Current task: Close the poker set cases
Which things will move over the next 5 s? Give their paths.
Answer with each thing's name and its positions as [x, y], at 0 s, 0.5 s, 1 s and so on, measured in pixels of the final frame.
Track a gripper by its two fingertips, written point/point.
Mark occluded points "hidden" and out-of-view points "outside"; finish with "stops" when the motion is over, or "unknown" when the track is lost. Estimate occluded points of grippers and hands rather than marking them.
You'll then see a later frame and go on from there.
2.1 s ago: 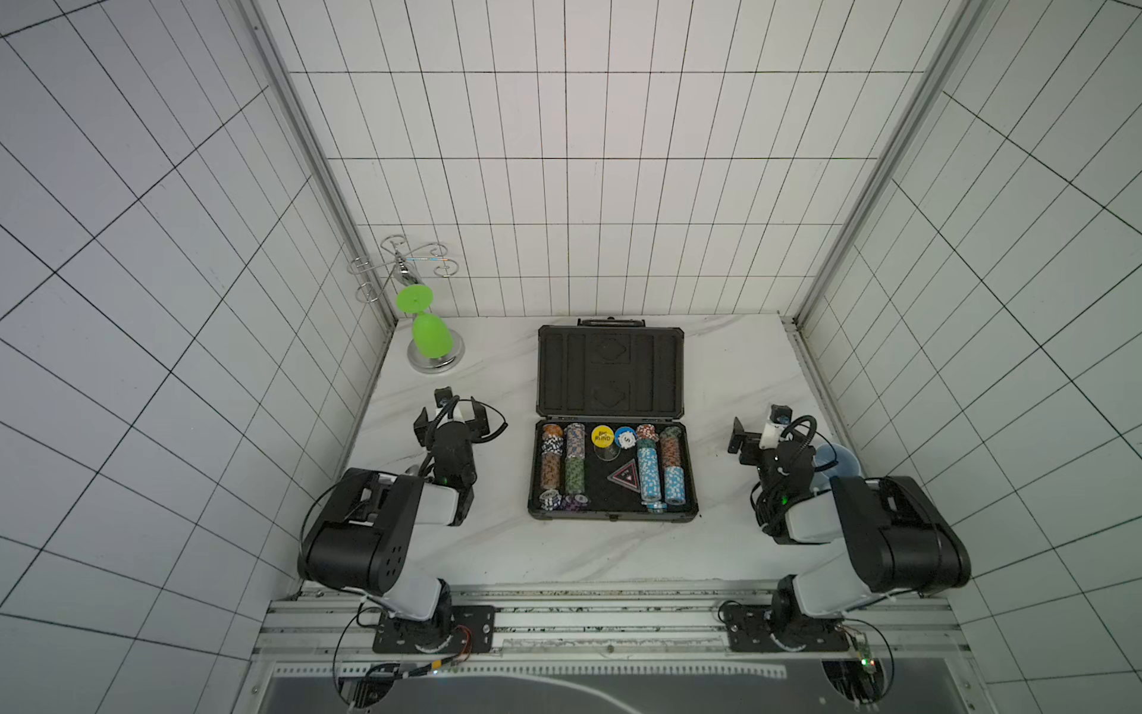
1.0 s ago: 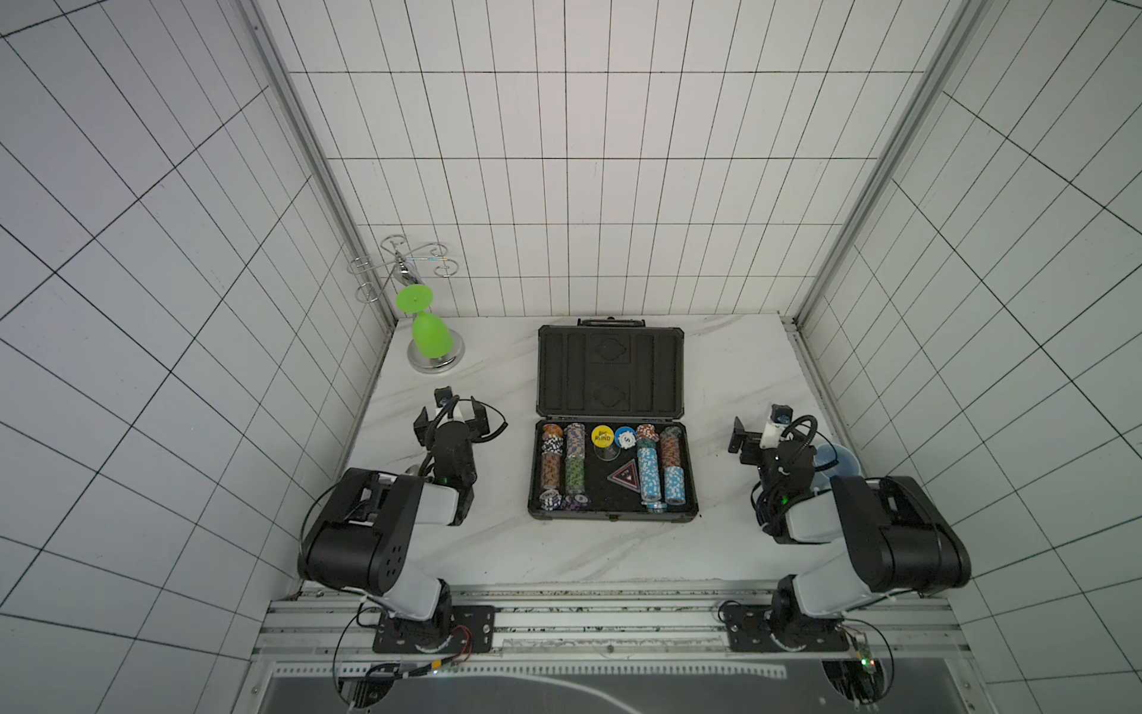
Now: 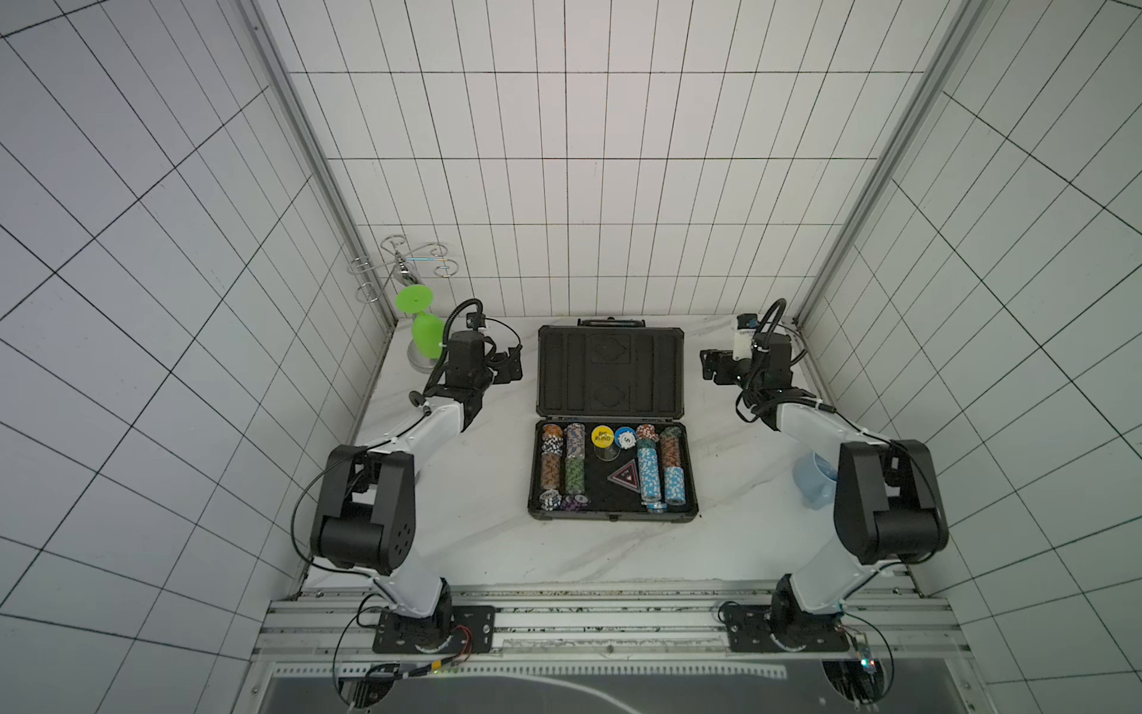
dark grey poker set case: [612, 423] [612, 423] [612, 423] [612, 423] [612, 423] [611, 419] [607, 404] [608, 411] [614, 428] [619, 443] [620, 449]
robot's left gripper: [480, 354]/[518, 351] [509, 350]/[542, 349] [515, 346]/[546, 345] [535, 343]/[558, 343] [543, 344]/[546, 344] [540, 340]/[543, 340] [533, 330]/[537, 330] [530, 345]/[534, 346] [533, 378]/[537, 379] [537, 404]/[541, 405] [540, 453]/[541, 453]
robot's right gripper: [702, 353]/[735, 354] [674, 336]/[702, 334] [668, 341]/[687, 339] [671, 340]/[680, 339] [671, 340]/[679, 339] [669, 333]/[677, 332] [665, 317]/[672, 317] [677, 336]/[684, 334] [692, 380]/[698, 378] [702, 434]/[704, 434] [696, 471]/[722, 475]

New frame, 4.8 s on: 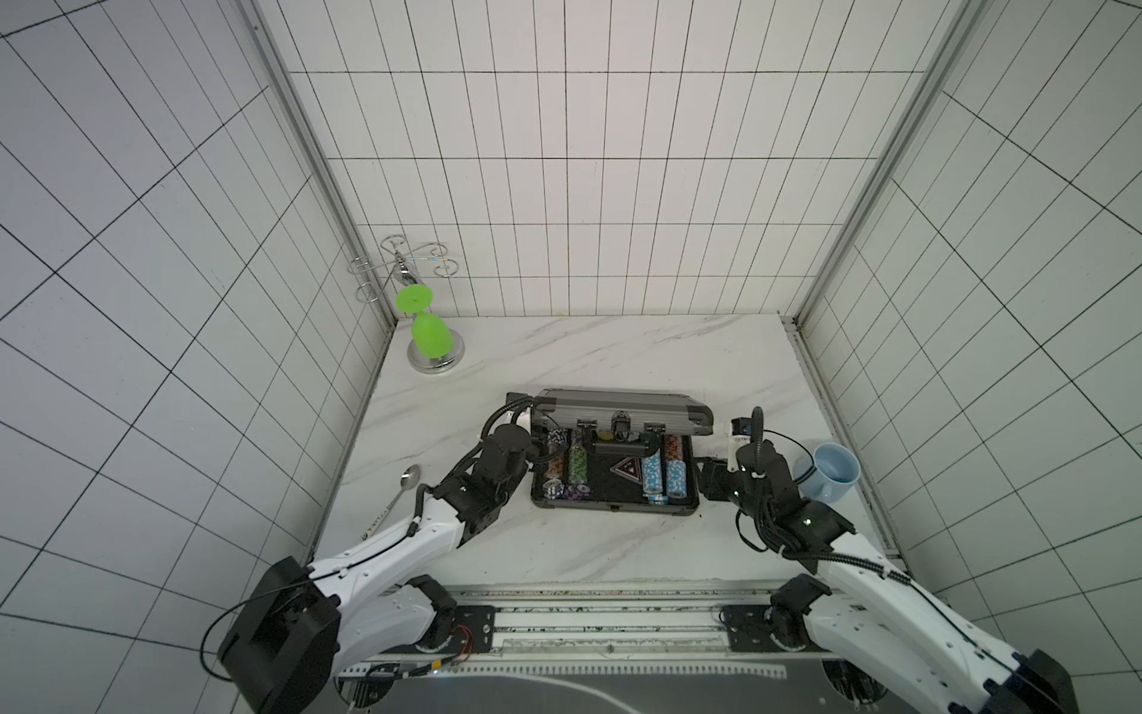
robot's left gripper: [537, 428]/[540, 428] [539, 462]/[540, 463] [538, 481]/[539, 481] [525, 463]/[553, 467] [530, 438]/[565, 443] [543, 423]/[578, 428] stops
robot's right gripper: [694, 462]/[716, 464] [709, 473]/[735, 481] [706, 477]/[733, 486] [705, 480]/[735, 490] [699, 489]/[731, 497] [674, 505]/[703, 500] [659, 515]/[684, 506] [633, 530]/[652, 514] [612, 523]/[629, 506] [607, 518]/[615, 507] [600, 519]/[615, 499]

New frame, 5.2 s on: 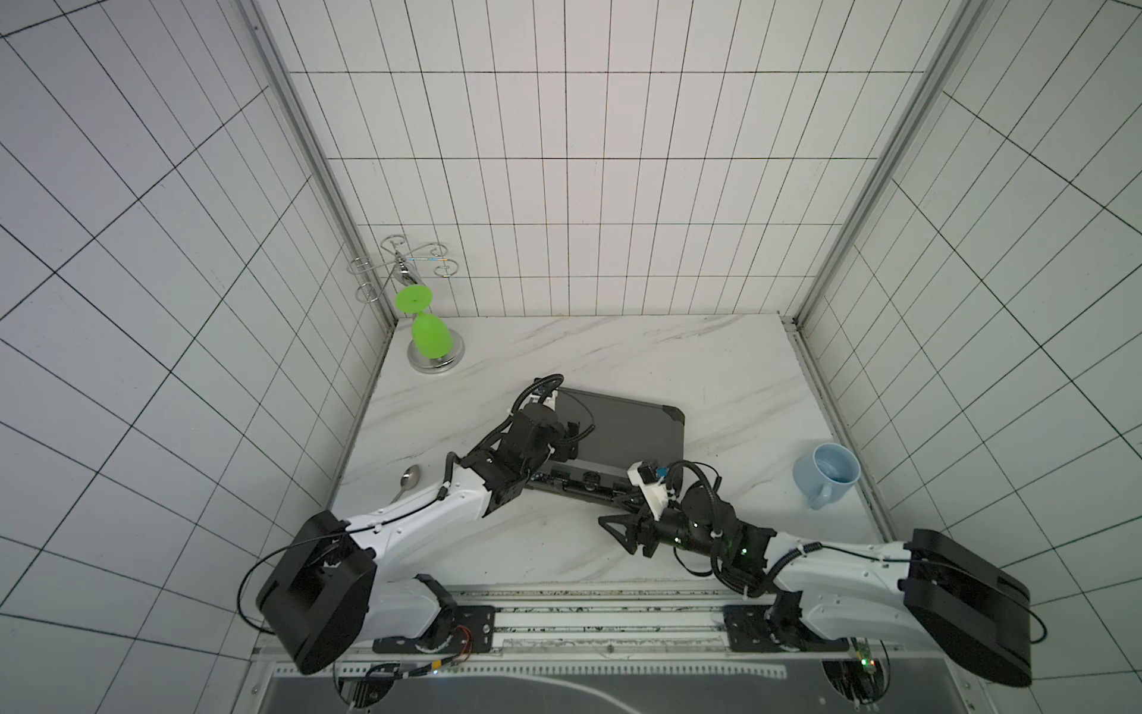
dark grey poker set case: [605, 452] [612, 431] stops
robot's left gripper: [542, 418]/[577, 424] [554, 410]/[589, 415] [561, 404]/[596, 410] [562, 404]/[596, 410] [562, 405]/[596, 411] [560, 407]/[595, 413] [558, 414]/[591, 419] [559, 414]/[591, 419] [567, 416]/[588, 420] [585, 419]/[594, 420] [591, 418]/[599, 419]
robot's right gripper: [601, 517]/[617, 499] [632, 484]/[657, 475] [632, 475]/[655, 464] [627, 474]/[649, 462] [623, 471]/[634, 463] [622, 481]/[636, 471] [631, 491]/[649, 481] [637, 487]/[658, 476] [628, 475]/[650, 464] [627, 478]/[649, 466] [618, 475]/[641, 456]

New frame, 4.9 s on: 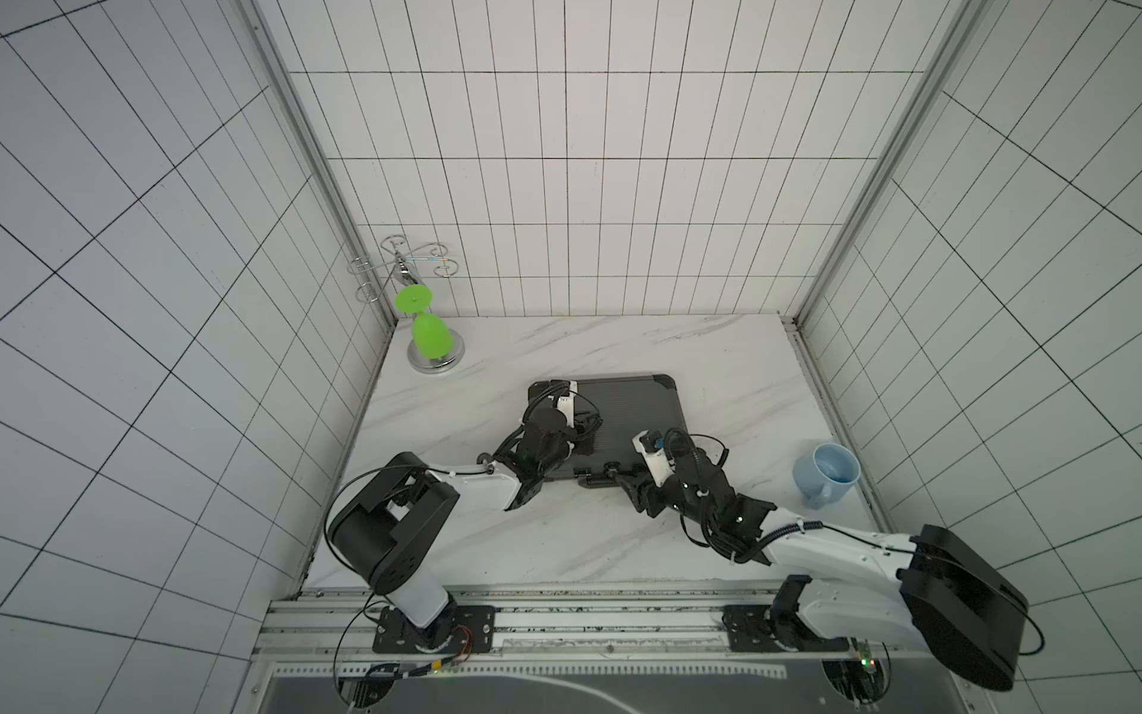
robot's left gripper: [591, 418]/[599, 419] [590, 419]/[599, 420] [571, 422]/[595, 425] [568, 422]/[593, 425] [568, 421]/[593, 424] [568, 422]/[592, 424] [566, 423]/[590, 426] [573, 419]/[594, 422] stops

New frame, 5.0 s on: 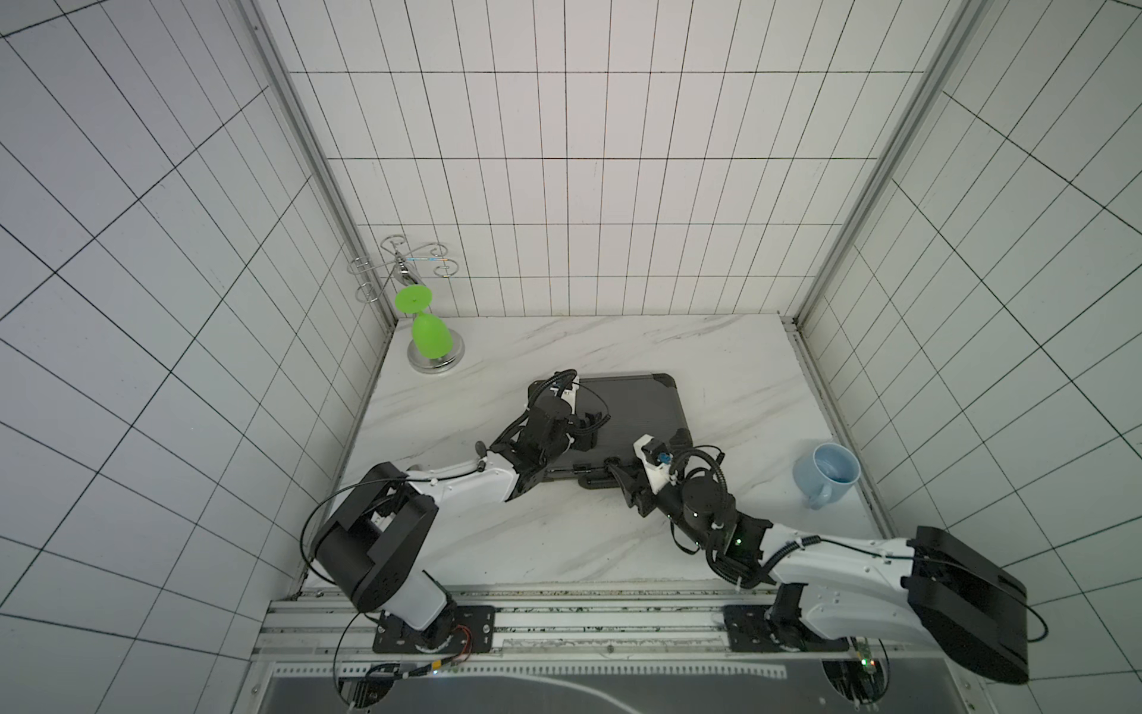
robot's right gripper: [612, 464]/[638, 445] [610, 481]/[632, 464] [606, 486]/[626, 469] [600, 487]/[618, 468] [601, 467]/[617, 445] [618, 464]/[642, 447] [628, 456]/[652, 432] [618, 467]/[632, 436] [616, 490]/[622, 457] [607, 470]/[616, 440] [608, 471]/[617, 443]

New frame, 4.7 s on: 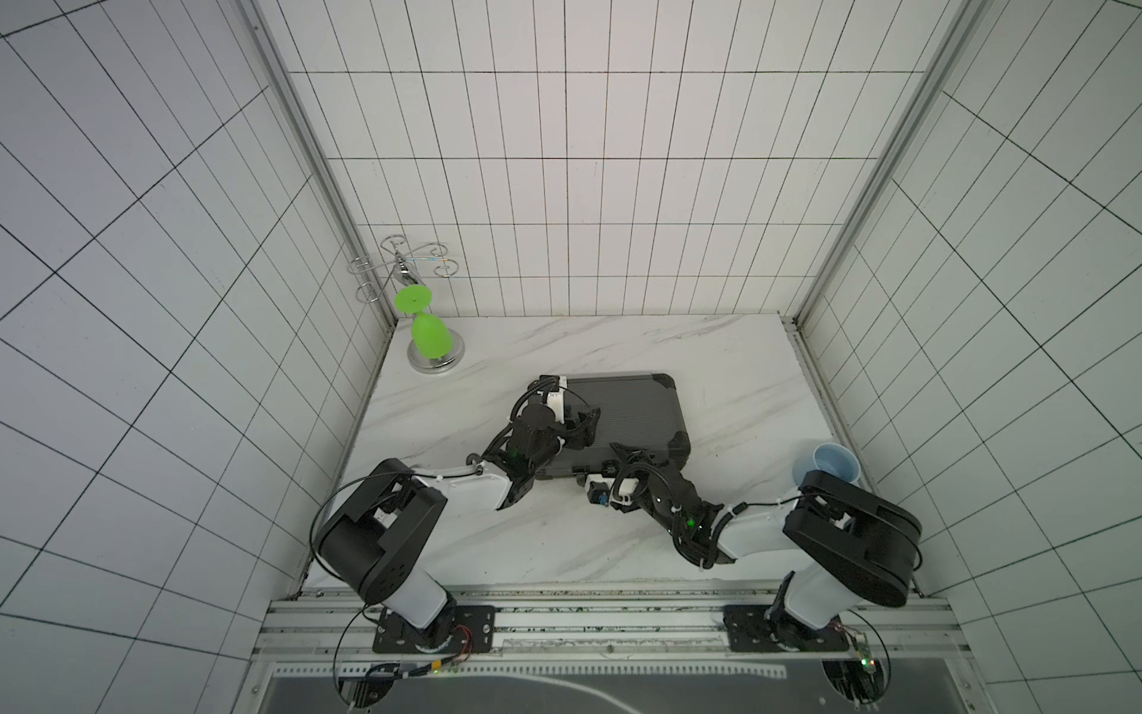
robot's right gripper: [607, 472]/[615, 443] [608, 471]/[617, 444] [612, 468]/[617, 452] [611, 472]/[613, 459] [613, 470]/[618, 448] [628, 444]/[639, 421] [631, 452]/[641, 426] [622, 450]/[638, 426] [622, 444]/[639, 425] [618, 448]/[633, 427] [609, 452]/[624, 431]

